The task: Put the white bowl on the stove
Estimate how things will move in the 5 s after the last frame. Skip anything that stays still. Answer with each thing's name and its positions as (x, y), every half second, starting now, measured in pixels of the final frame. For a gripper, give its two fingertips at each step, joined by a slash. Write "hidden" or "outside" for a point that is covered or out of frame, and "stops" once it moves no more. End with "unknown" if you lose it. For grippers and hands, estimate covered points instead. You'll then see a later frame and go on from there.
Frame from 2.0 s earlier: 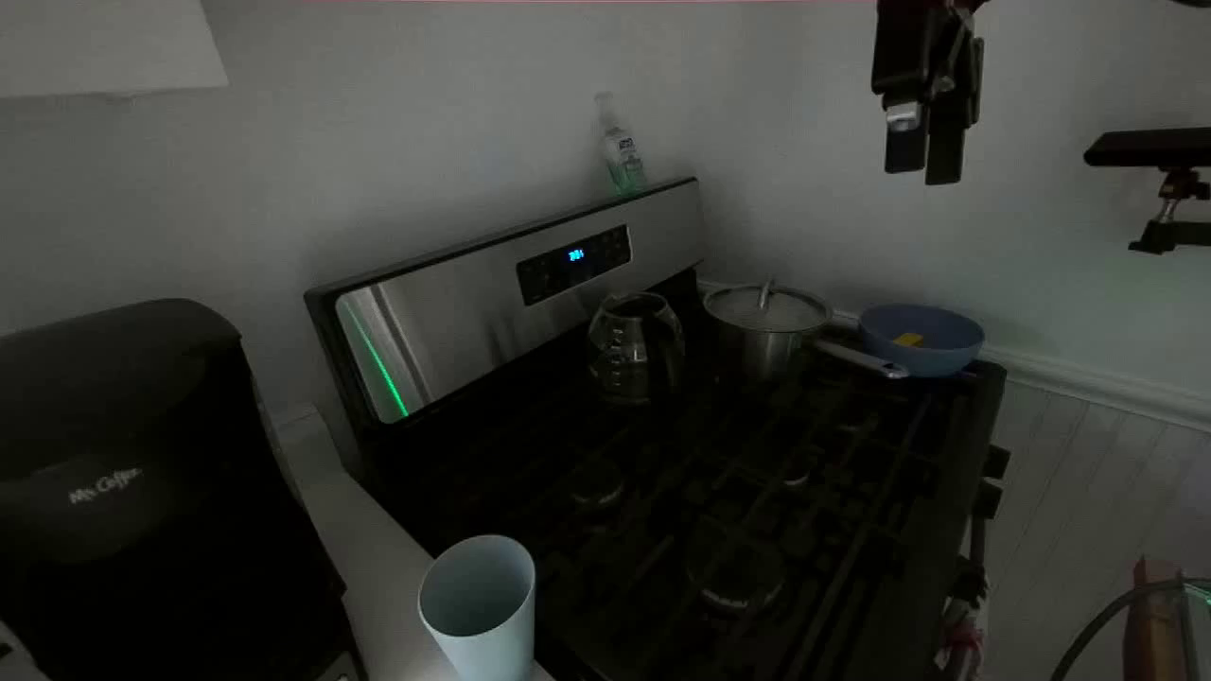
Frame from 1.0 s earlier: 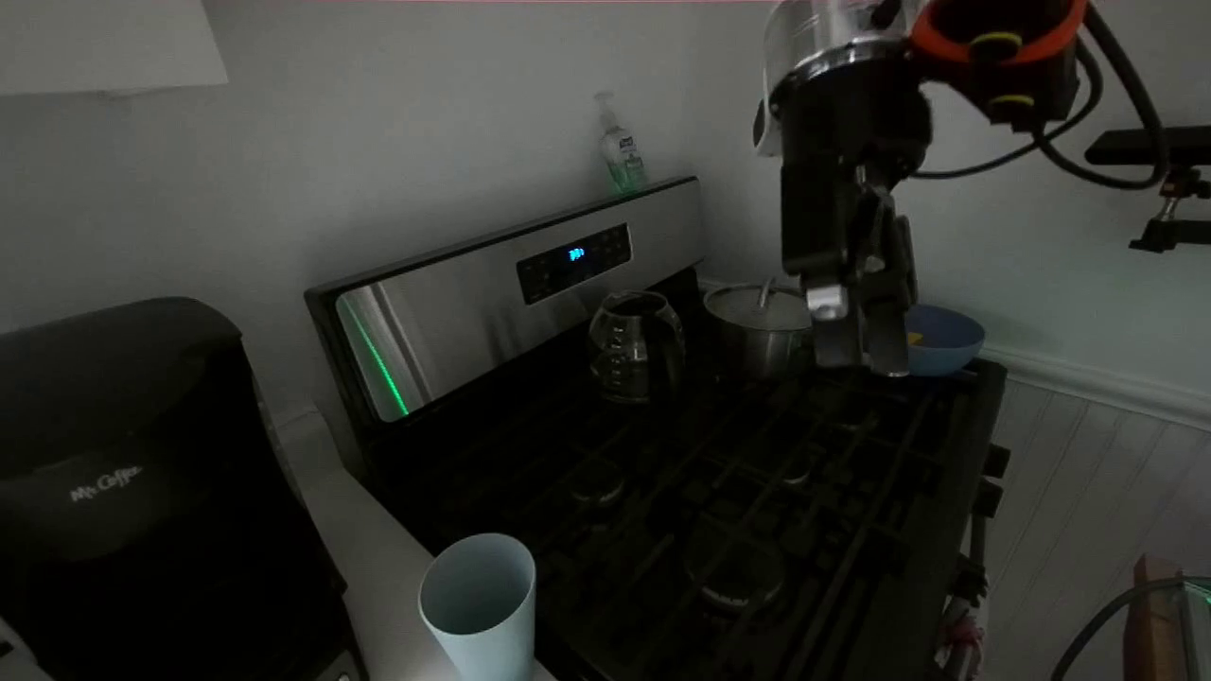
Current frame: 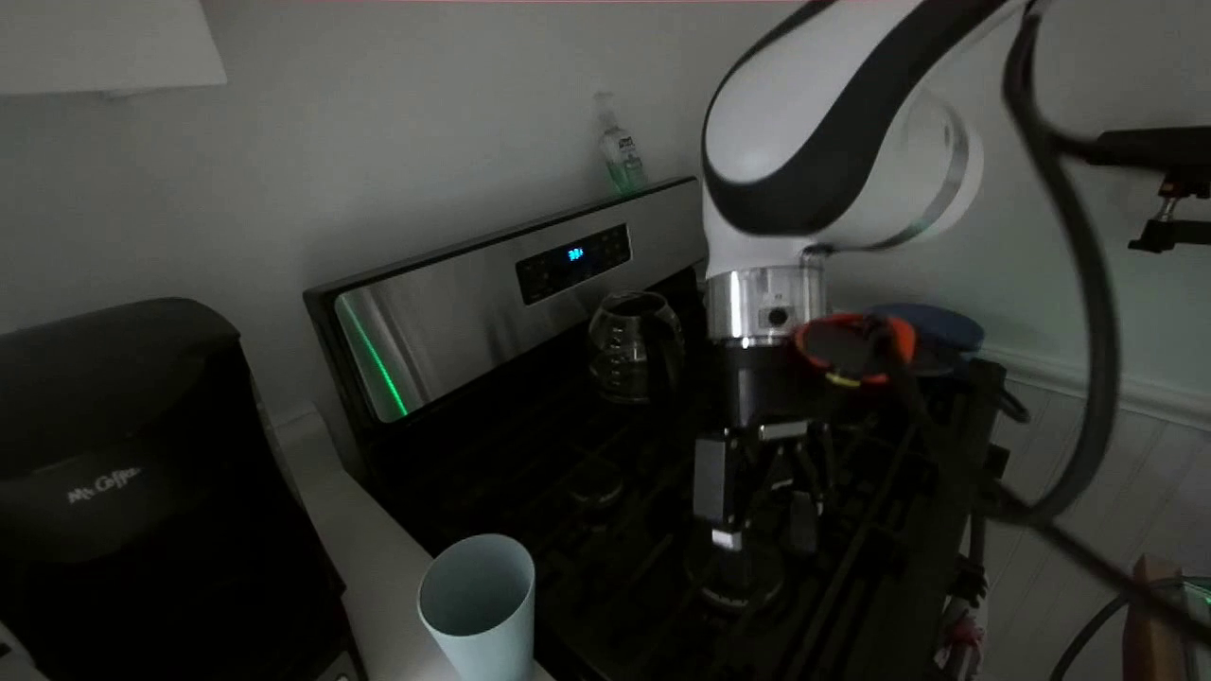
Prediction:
gripper: (814, 547)/(751, 580) (717, 636)/(642, 675) outside outside outside outside outside outside outside outside outside

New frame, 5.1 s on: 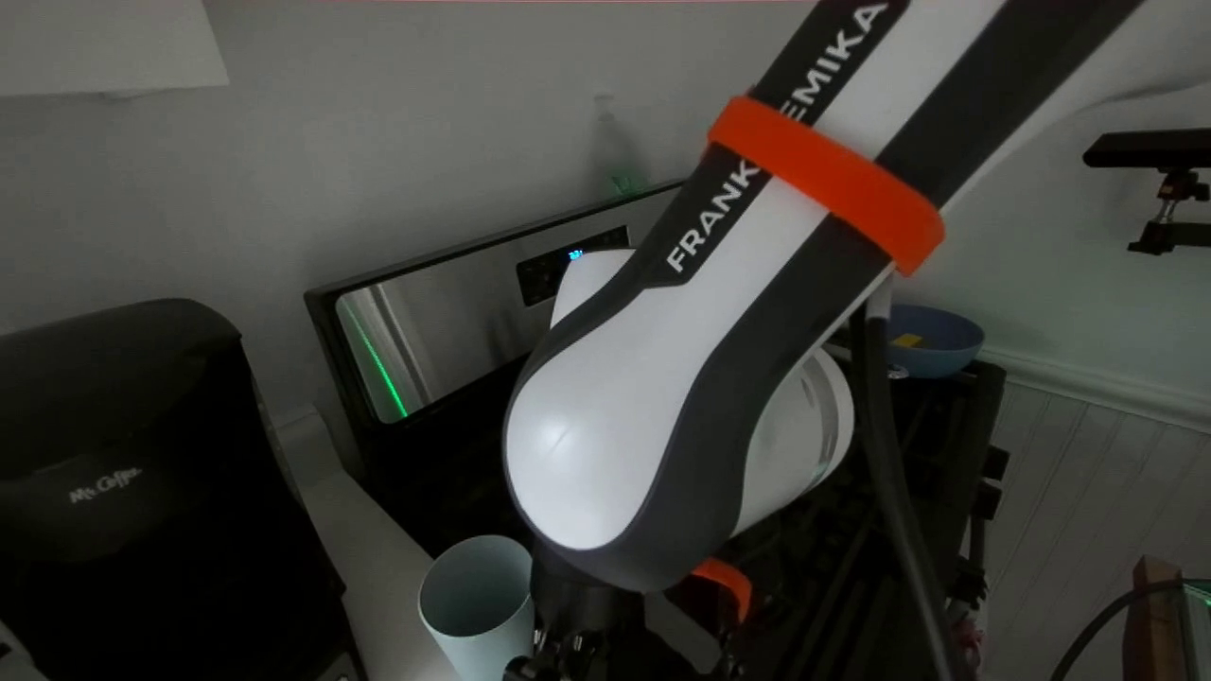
white bowl: hidden hidden hidden hidden hidden hidden (768, 659) (764, 603) (737, 541) (706, 477) (638, 446)
gripper: outside outside outside outside outside outside outside (846, 582)/(841, 583) (783, 499)/(777, 498) (767, 466)/(761, 465) (703, 448)/(697, 445)

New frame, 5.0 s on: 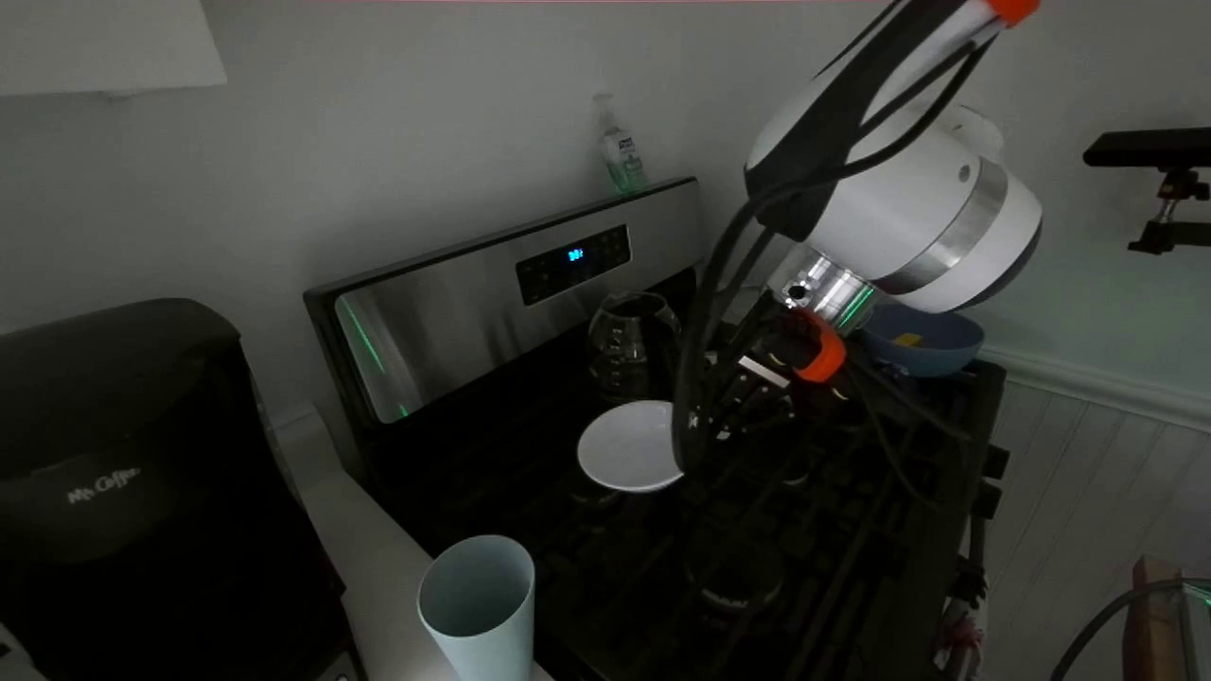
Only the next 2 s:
white bowl: (638, 446) (632, 444) (626, 460) (628, 473) (629, 486)
gripper: (703, 448)/(697, 445) (692, 447)/(687, 444) (686, 467)/(681, 464) (689, 493)/(683, 490) (718, 493)/(677, 477)

